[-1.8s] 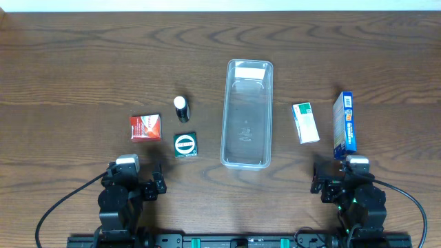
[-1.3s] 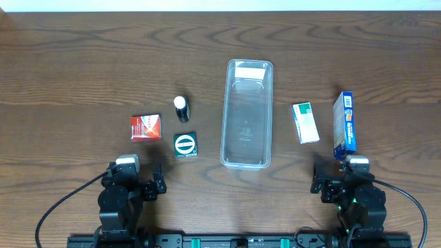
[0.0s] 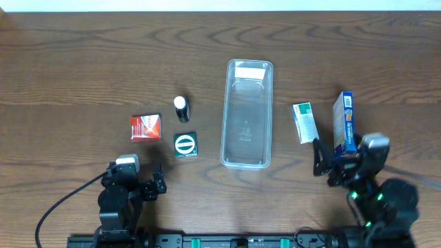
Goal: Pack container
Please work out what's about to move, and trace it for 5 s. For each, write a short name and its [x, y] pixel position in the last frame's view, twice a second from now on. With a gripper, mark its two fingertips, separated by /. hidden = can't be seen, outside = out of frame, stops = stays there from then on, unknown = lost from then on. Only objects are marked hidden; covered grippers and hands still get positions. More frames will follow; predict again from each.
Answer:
blue and white carton: [345, 125] [345, 125] [345, 125] [345, 125] [342, 128] [319, 86] [272, 80] [244, 92] [241, 96] [240, 98] [237, 98]
clear plastic container: [247, 114] [247, 114] [247, 114] [247, 114] [247, 114] [247, 114] [247, 113] [248, 108] [249, 105] stops
robot's right gripper: [316, 140]/[351, 135] [319, 82]/[357, 82] [334, 93]/[368, 99] [337, 113]/[354, 116] [344, 120]/[347, 121] [344, 76]/[344, 76] [263, 75]/[263, 75] [247, 88]/[248, 88] [242, 92]/[245, 93] [239, 91]/[243, 91] [238, 92]/[240, 93]

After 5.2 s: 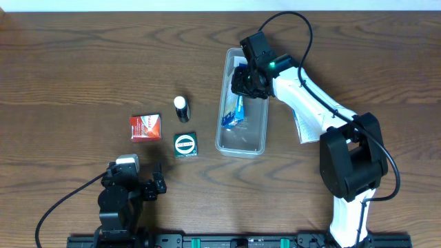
blue and white carton: [234, 95] [234, 90] [237, 92] [245, 98] stops
small white and green box: [305, 123] [305, 123] [305, 123] [305, 123] [305, 123] [306, 123] [300, 112] [279, 87] [262, 81] [246, 83] [242, 84]
robot's right gripper: [236, 89]/[238, 89] [235, 83]/[238, 84] [232, 82]/[247, 86] [259, 64]/[280, 68] [292, 91]/[321, 97] [297, 125]/[319, 126] [303, 126]/[314, 127] [285, 82]/[297, 84] [237, 84]/[249, 85] [232, 81]/[252, 82] [240, 96]/[249, 96]

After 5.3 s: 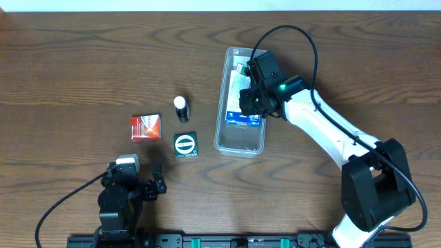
red and white box: [145, 128] [145, 128] [145, 128] [145, 128] [145, 128] [145, 128] [141, 126] [137, 124] [177, 105] hidden hidden
robot's left gripper: [124, 162]/[159, 160] [124, 161]/[158, 160] [121, 156]/[155, 153] [108, 121]/[146, 114] [123, 120]/[157, 118] [131, 123]/[162, 124] [131, 130]/[162, 130] [128, 124]/[155, 123] [146, 104]/[175, 108] [234, 109]/[258, 122] [235, 126]/[258, 133]
robot's right gripper: [241, 105]/[251, 104] [250, 110]/[263, 109] [313, 74]/[345, 89] [339, 78]/[369, 99] stops

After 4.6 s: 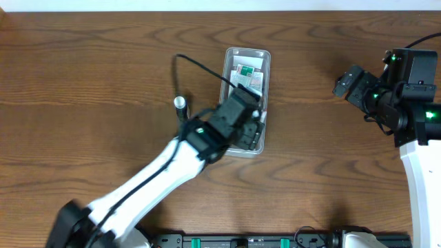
robot's left gripper: [239, 114]/[262, 126] [236, 129]/[258, 135] [234, 136]/[256, 141] [233, 136]/[261, 142] [241, 109]/[272, 119] [248, 110]/[256, 112] [251, 121]/[251, 122] [249, 128]/[249, 129] [252, 119]/[253, 119] [240, 116]/[254, 122] [171, 87]/[197, 89]

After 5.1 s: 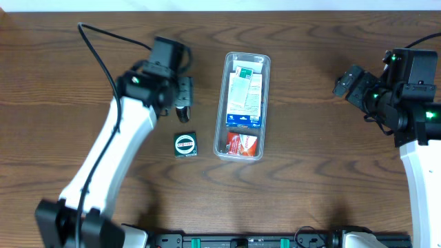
dark bottle with white cap: [182, 110] [182, 110] [182, 110] hidden hidden hidden hidden hidden hidden [249, 130] [249, 130]
robot's left gripper: [163, 87]/[187, 88] [168, 96]/[187, 96] [177, 97]/[185, 97] [176, 101]/[184, 103] [211, 91]/[218, 99] [250, 114]/[251, 122] [253, 119]/[254, 127] [256, 115]/[258, 131] [245, 101]/[256, 136] [148, 97]/[185, 104] [161, 126]/[192, 121]

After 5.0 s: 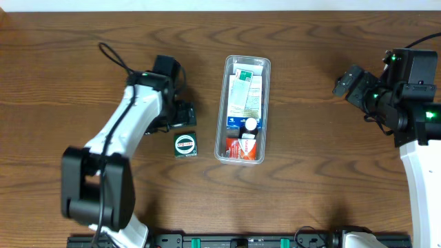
dark green box with white ring: [185, 145] [183, 147] [181, 151] hidden hidden hidden [249, 158] stops
robot's left gripper: [161, 126]/[192, 121] [172, 143]/[199, 139] [175, 144]/[193, 142] [198, 108]/[216, 120] [242, 127]/[245, 148] [252, 133]/[252, 157] [255, 129]/[256, 164] [244, 118]/[254, 145] [185, 95]/[210, 111] [95, 101]/[138, 96] [95, 102]/[138, 96]

